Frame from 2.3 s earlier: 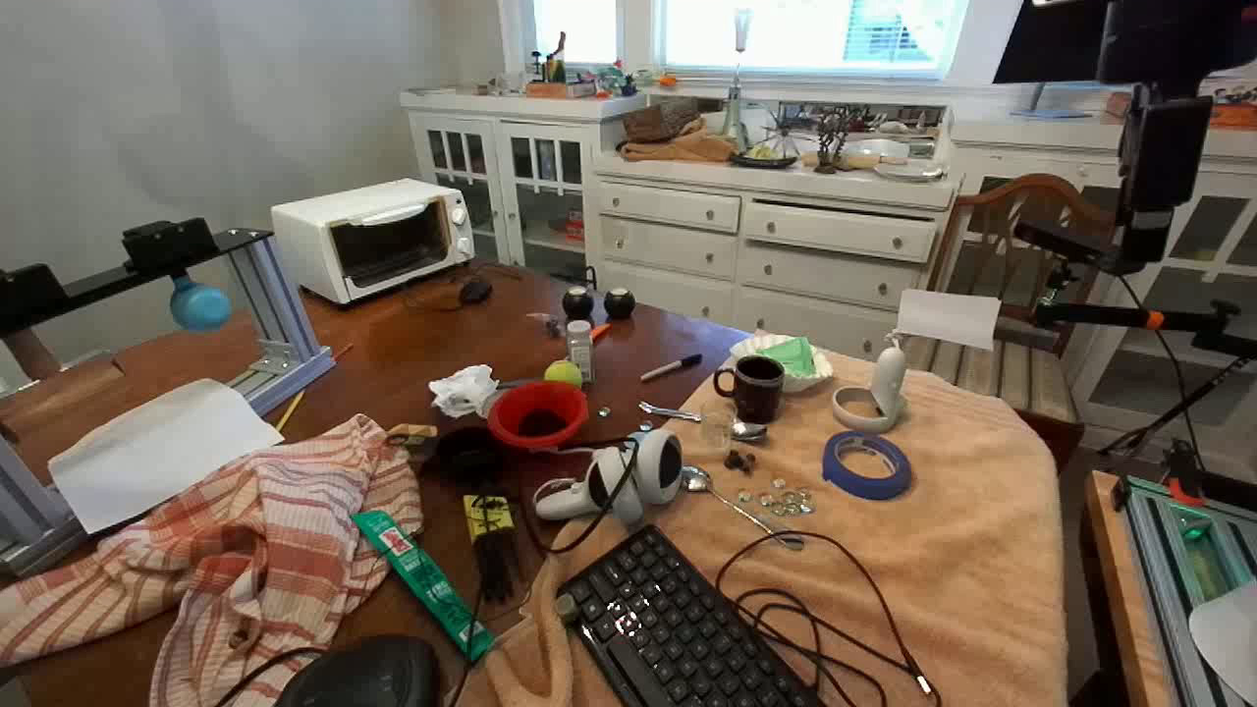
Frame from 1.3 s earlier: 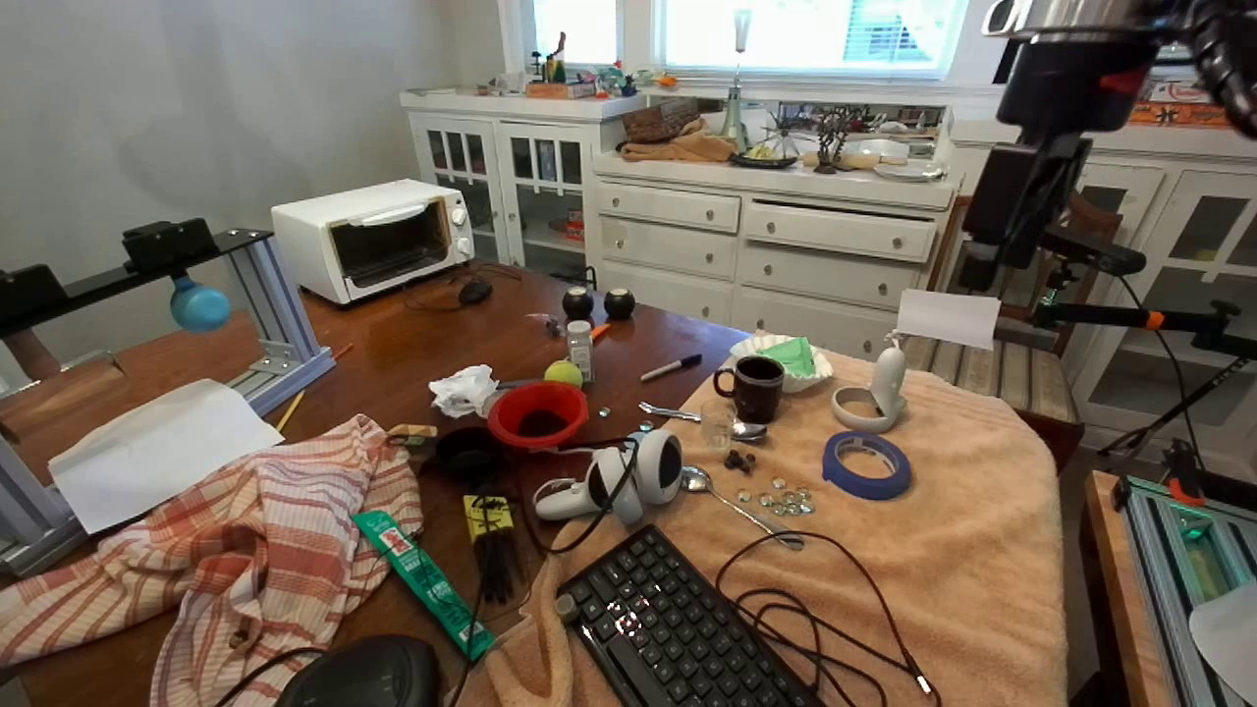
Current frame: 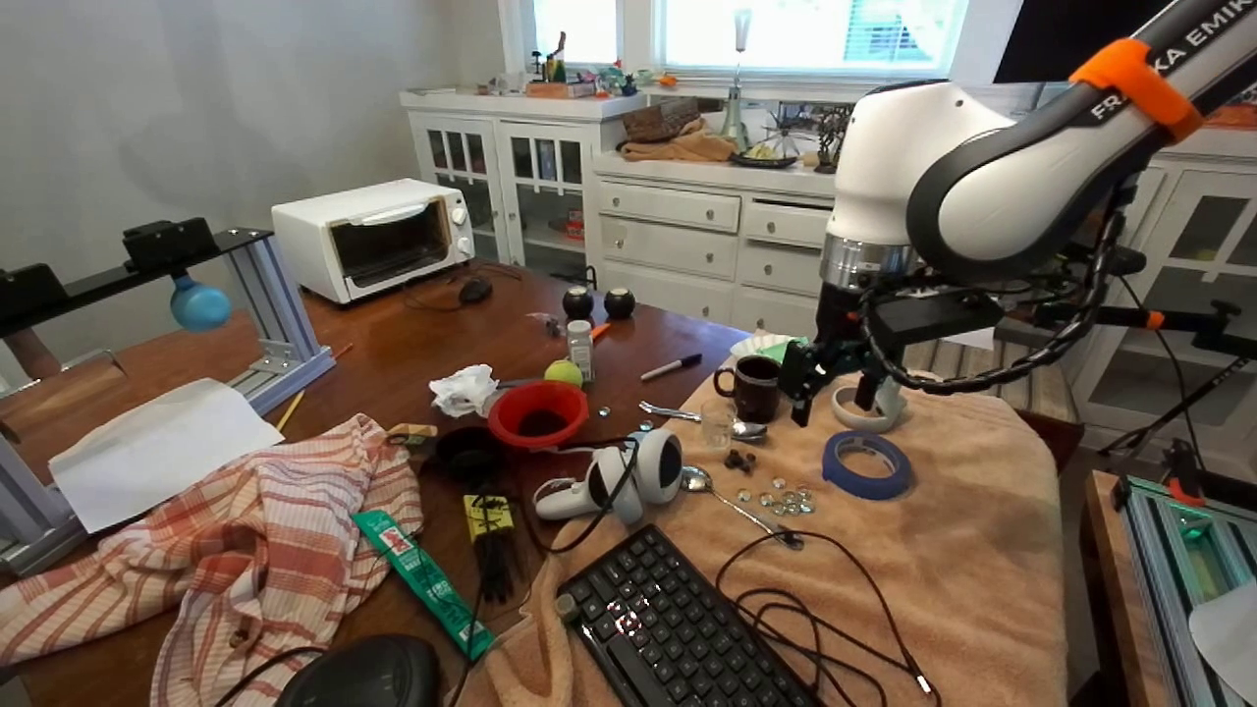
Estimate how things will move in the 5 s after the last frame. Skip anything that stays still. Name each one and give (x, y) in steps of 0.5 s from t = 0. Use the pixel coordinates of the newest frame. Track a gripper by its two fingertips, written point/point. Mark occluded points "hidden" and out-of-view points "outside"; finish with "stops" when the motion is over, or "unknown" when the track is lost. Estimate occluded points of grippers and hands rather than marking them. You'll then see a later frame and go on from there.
gripper: (859, 407)/(802, 423) (847, 406)/(790, 420) (824, 438)/(768, 453) (806, 456)/(753, 472) (791, 469)/(746, 484) (790, 467)/(749, 481) (795, 458)/(754, 470) (795, 467)/(762, 477) (789, 478)/(762, 486) stops

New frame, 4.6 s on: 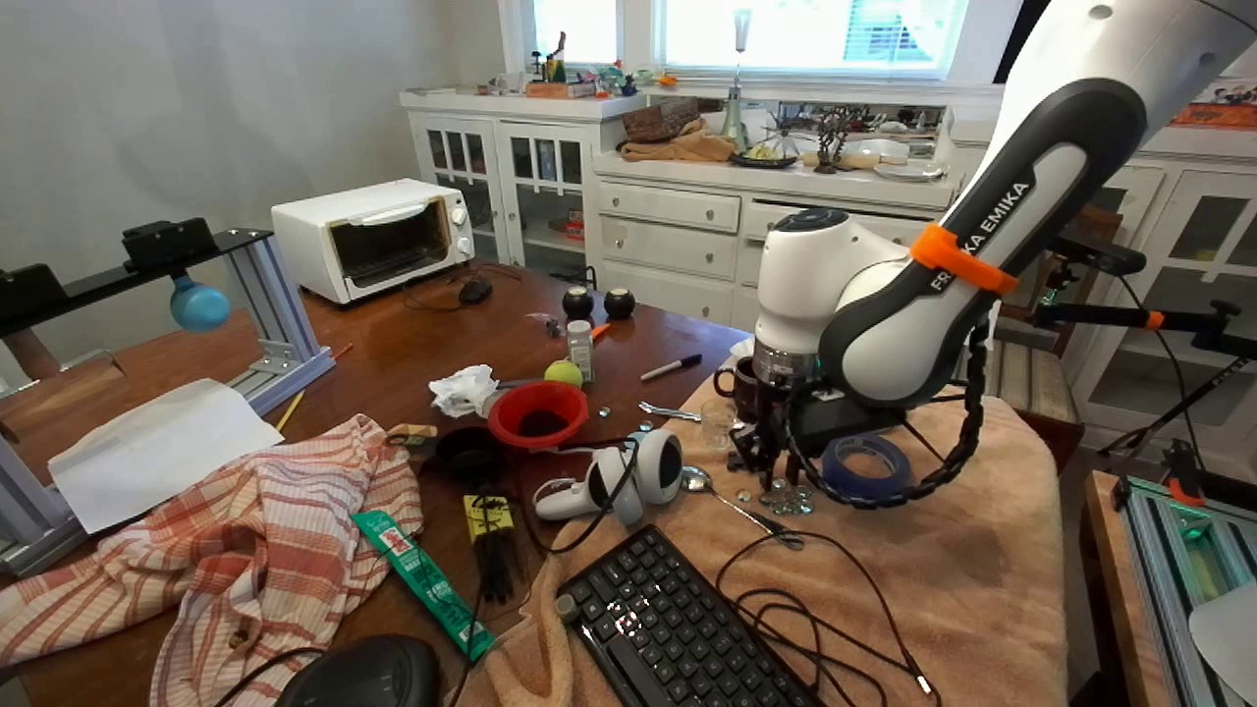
small silver hex nut: (778, 483) (778, 483) (778, 483) (776, 480) (743, 436) (713, 395) (713, 395) (715, 421) (717, 440) stops
gripper: (789, 480)/(765, 486) (788, 480)/(766, 485) (782, 481)/(768, 485) (780, 479)/(766, 482) (755, 438)/(742, 441) (717, 393)/(705, 396) (722, 390)/(706, 394) (744, 390)/(699, 401) (804, 380)/(748, 399) (786, 408)/(746, 433) (796, 423)/(764, 454)

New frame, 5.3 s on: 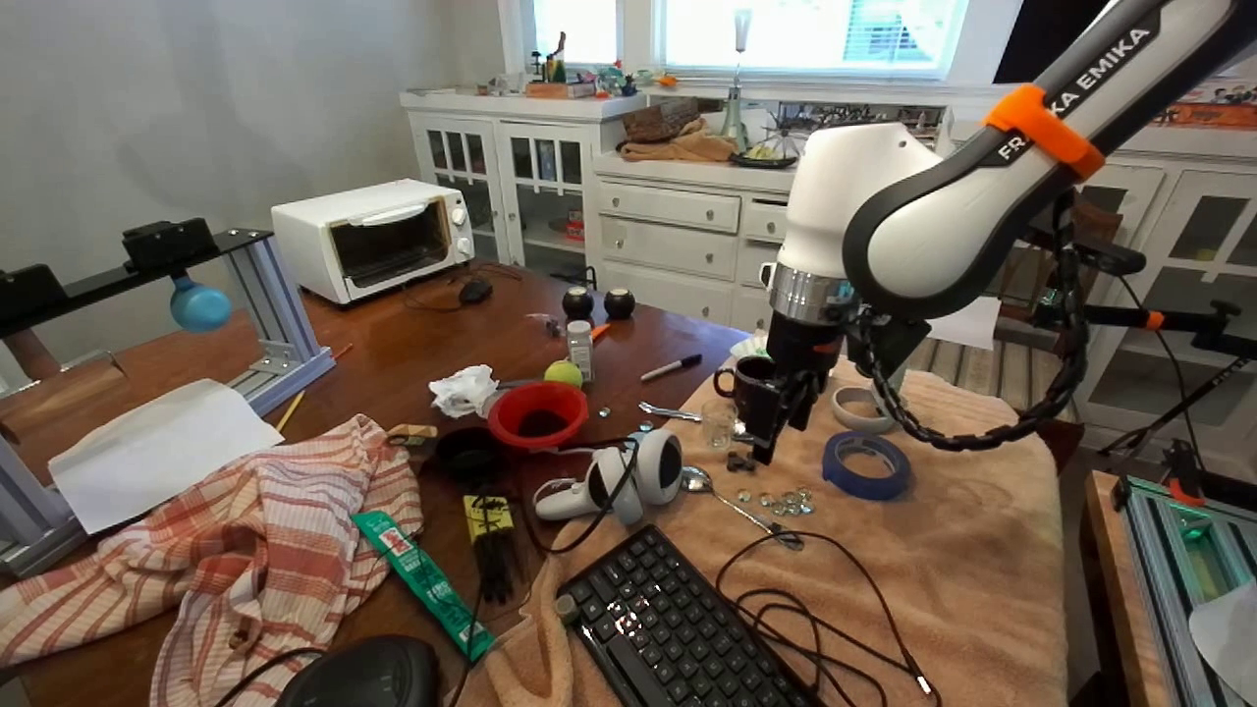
small silver hex nut: (742, 497) (742, 497) (742, 497) (742, 497) hidden hidden hidden (727, 462) (709, 428) (707, 403) (713, 403)
gripper: (795, 428)/(763, 460) (769, 454)/(743, 482) (748, 472)/(733, 489) (749, 475)/(737, 491) (751, 481)/(741, 496) (751, 486)/(742, 500) (748, 491)/(742, 501) (736, 472)/(729, 481) (713, 425)/(704, 432) (710, 400)/(701, 405) (718, 398)/(708, 404)

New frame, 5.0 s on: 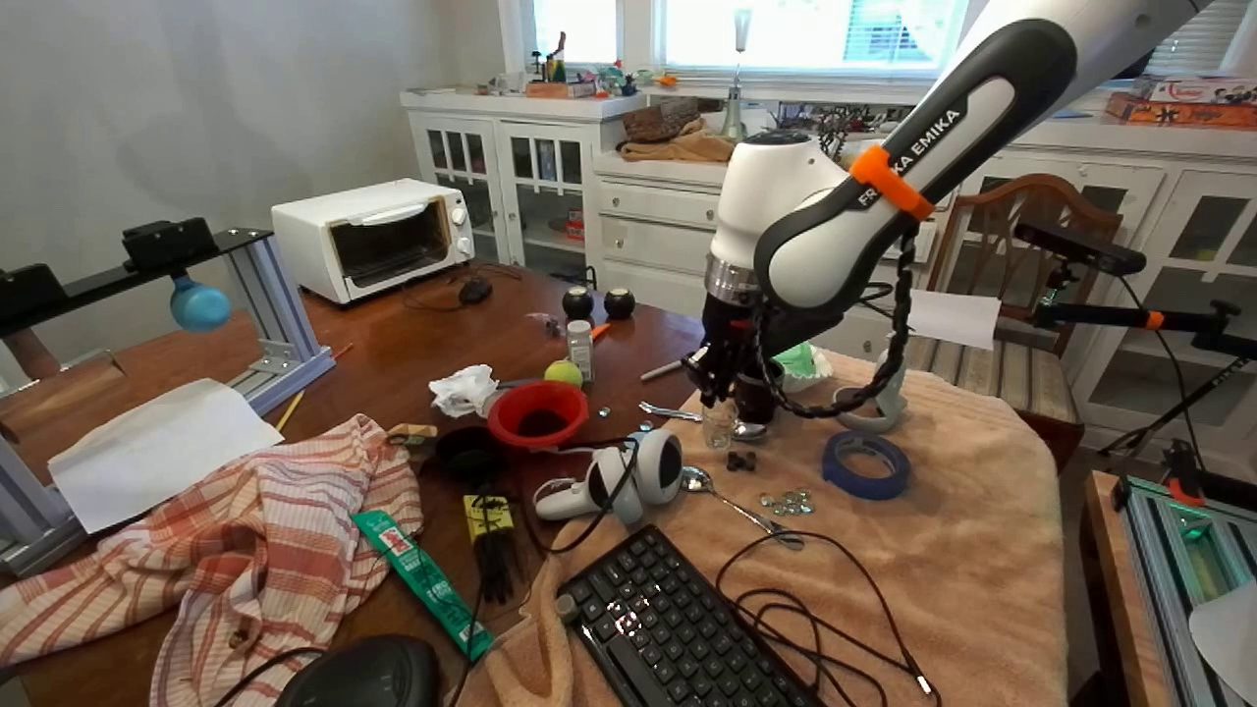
small silver hex nut: (713, 403) (717, 438) (717, 438) (717, 438) (717, 438) (717, 438) (717, 438) (717, 438) (717, 438) (717, 438) hidden
gripper: (718, 398)/(708, 404) (740, 400)/(708, 420) (789, 421)/(758, 456) (794, 459)/(779, 484) (789, 468)/(774, 496) (780, 480)/(767, 502) (769, 485)/(758, 502) stops

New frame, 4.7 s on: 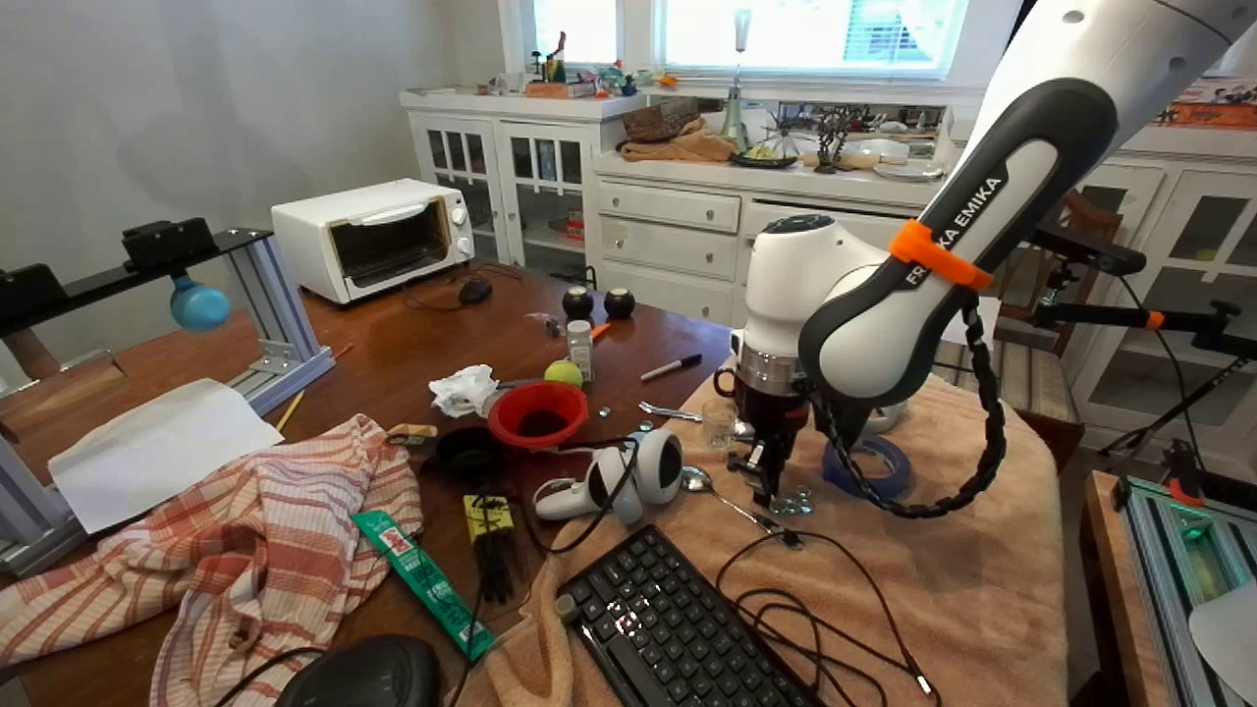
small silver hex nut: (766, 499) (744, 477) (719, 487) (719, 487) (719, 487) (719, 487) (719, 487) (719, 487) (719, 487) (719, 487) hidden
gripper: (768, 493)/(762, 502) (748, 473)/(742, 481) (718, 418)/(709, 424) (715, 402)/(706, 406) (728, 416)/(720, 423) (735, 426)/(729, 432) (751, 415)/(724, 437) (748, 435)/(718, 458) (735, 451)/(717, 465) (732, 467)/(717, 478) (730, 477)/(718, 488)

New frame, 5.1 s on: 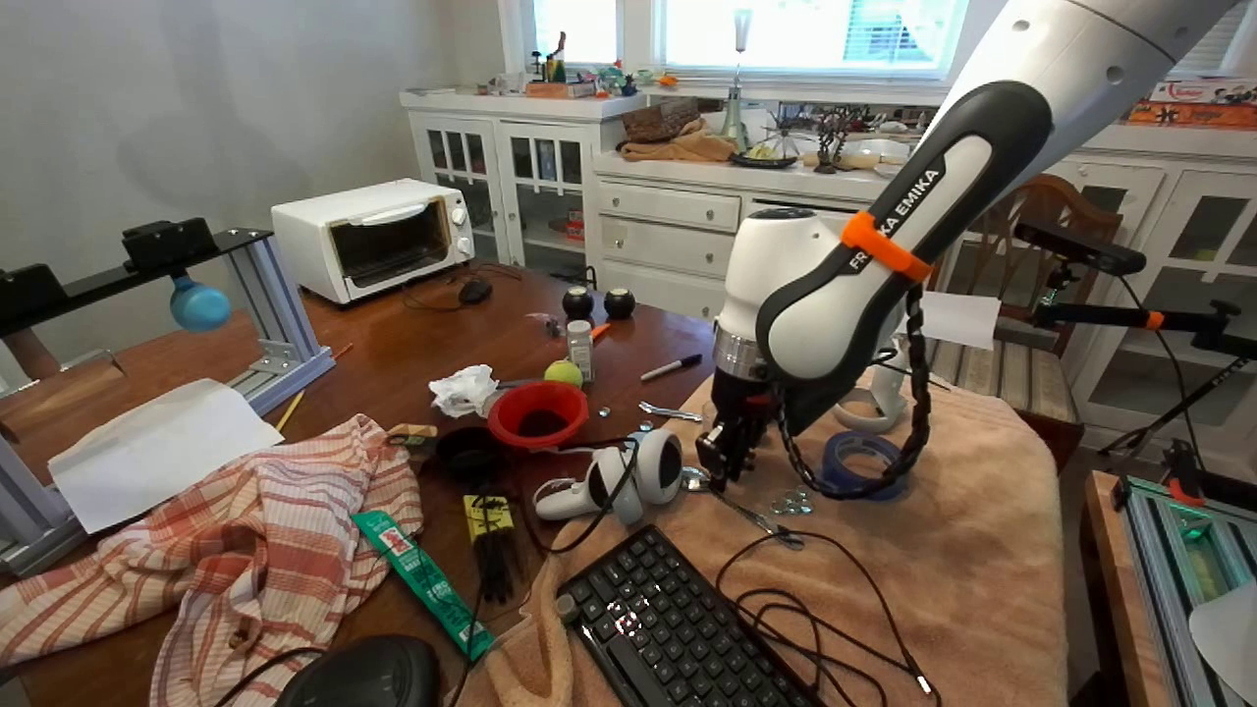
small silver hex nut: hidden hidden hidden (722, 484) (725, 481) (722, 472) (717, 446) (717, 409) (717, 403) (717, 427) (717, 434)
gripper: (730, 477)/(717, 488) (729, 478)/(717, 488) (726, 478)/(716, 487) (730, 474)/(719, 483) (729, 472)/(719, 481) (727, 472)/(720, 479) (720, 436)/(711, 442) (722, 404)/(713, 409) (723, 397)/(715, 402) (733, 390)/(709, 405) (775, 402)/(743, 432)

